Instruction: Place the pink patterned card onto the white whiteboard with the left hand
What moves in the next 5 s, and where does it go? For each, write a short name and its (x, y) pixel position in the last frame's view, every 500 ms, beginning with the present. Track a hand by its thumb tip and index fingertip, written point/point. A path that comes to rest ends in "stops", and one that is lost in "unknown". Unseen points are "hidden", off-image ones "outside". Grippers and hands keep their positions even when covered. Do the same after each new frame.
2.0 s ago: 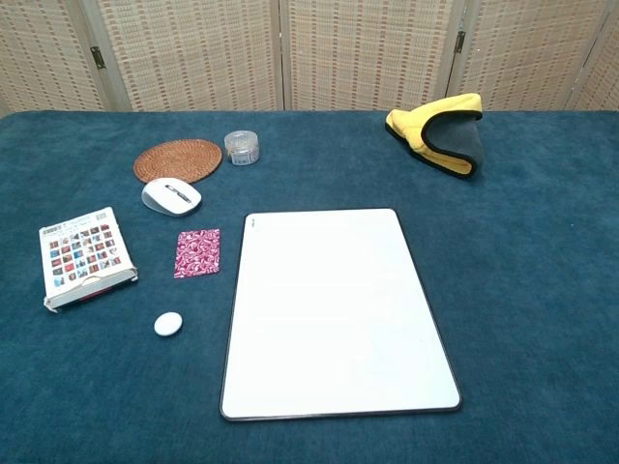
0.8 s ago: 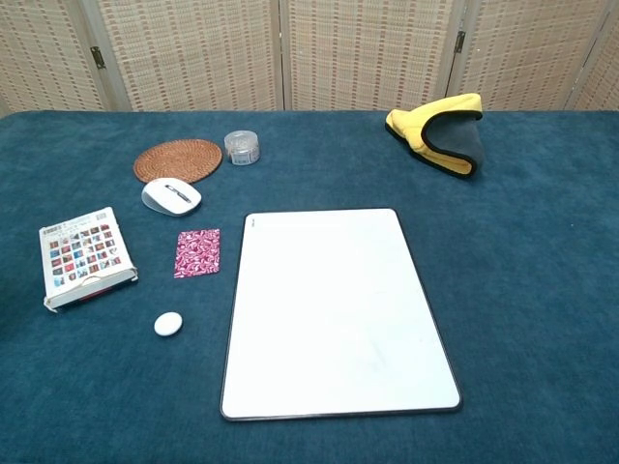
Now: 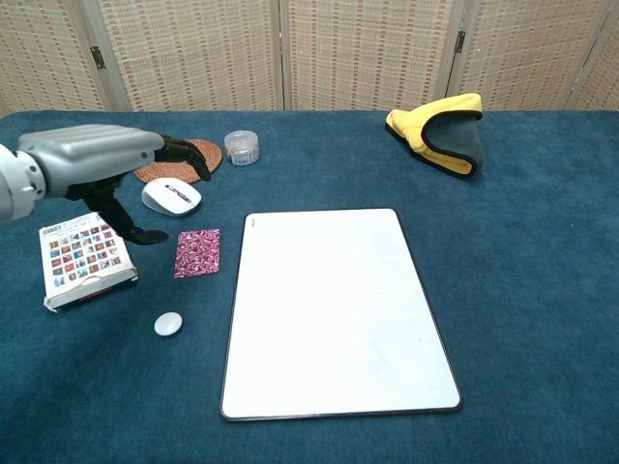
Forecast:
pink patterned card: (197, 253) (197, 253) (197, 253) (198, 253) (202, 252) (206, 251) (206, 251) (204, 250) (205, 251) (214, 239) (286, 239)
five-fingered robot hand: (165, 236)/(208, 178) (184, 277)/(224, 218) (177, 280)/(214, 221) (176, 282)/(212, 224) (183, 280)/(218, 223) (190, 278)/(224, 220) (193, 278)/(225, 220) (192, 278)/(222, 224) (192, 278)/(221, 230) (200, 266)/(231, 217) (270, 269)/(304, 219)

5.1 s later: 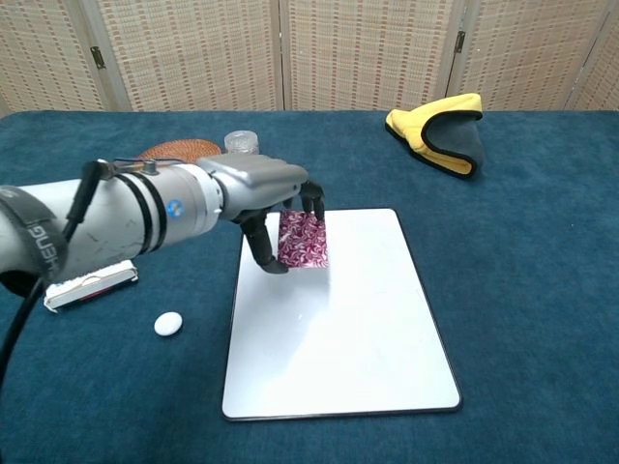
pink patterned card: (303, 239) (316, 254) (318, 264) stops
round white magnet: (168, 324) (168, 324) (168, 324) (168, 324) (168, 324) (168, 324) (168, 324) (174, 315) (224, 266) (305, 250) (329, 251)
five-fingered robot hand: (285, 270)/(321, 219) (283, 273)/(321, 220) (256, 268)/(303, 209) (168, 299)/(215, 253) (152, 337)/(192, 302) (158, 341)/(188, 311) (159, 339)/(180, 315) (166, 328)/(186, 305) (216, 279)/(234, 254) (299, 264)/(314, 240) (323, 264)/(335, 241)

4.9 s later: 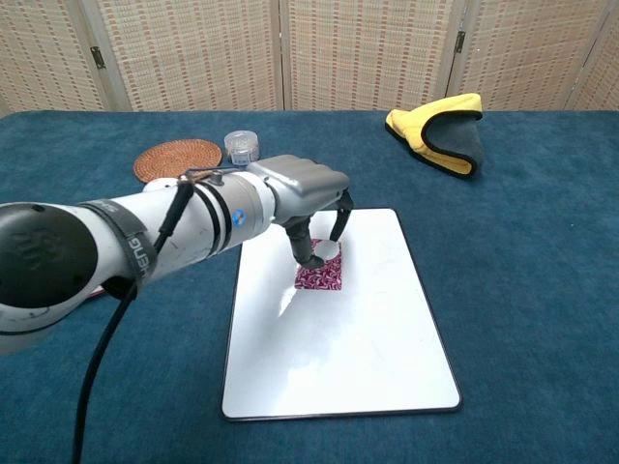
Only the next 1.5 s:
five-fingered robot hand: (321, 263)/(334, 240) (321, 264)/(343, 228) (285, 233)/(317, 175) (244, 188)/(267, 130)

